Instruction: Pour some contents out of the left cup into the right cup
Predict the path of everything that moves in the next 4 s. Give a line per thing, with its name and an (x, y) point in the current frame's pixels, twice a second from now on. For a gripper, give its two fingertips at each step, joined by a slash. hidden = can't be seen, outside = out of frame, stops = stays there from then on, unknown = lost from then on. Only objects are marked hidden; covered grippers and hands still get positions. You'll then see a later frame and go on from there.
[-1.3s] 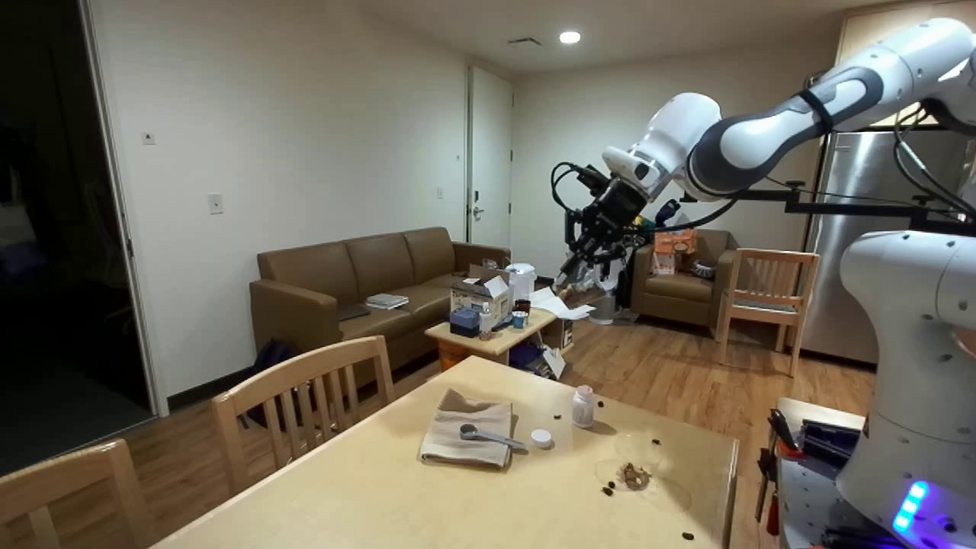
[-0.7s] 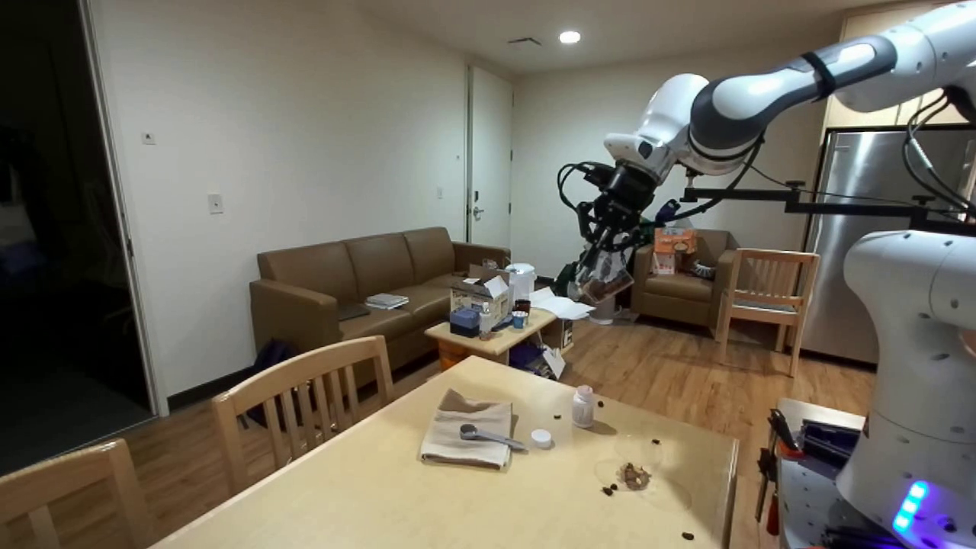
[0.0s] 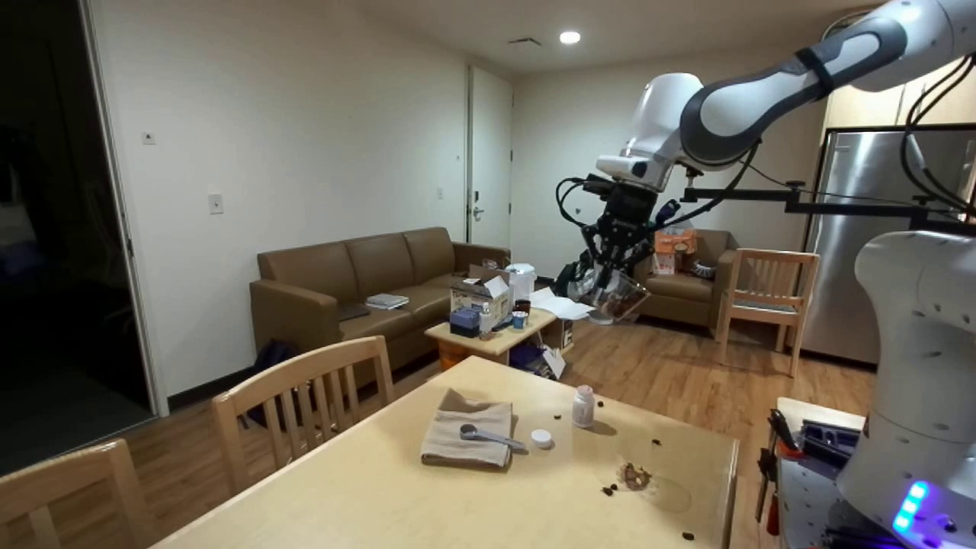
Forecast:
clear plastic cup with brown pieces: (619, 296) (633, 316) (633, 316) (624, 331) (616, 347) (611, 379) (607, 399) (602, 412) (598, 425)
gripper: (599, 286)/(601, 287) (610, 316)/(612, 316) (610, 318)/(612, 318) (597, 337)/(599, 337) (593, 351)/(594, 351) (591, 380)/(593, 379) (580, 416)/(581, 415) (572, 430)/(573, 429) (578, 434)/(579, 433)

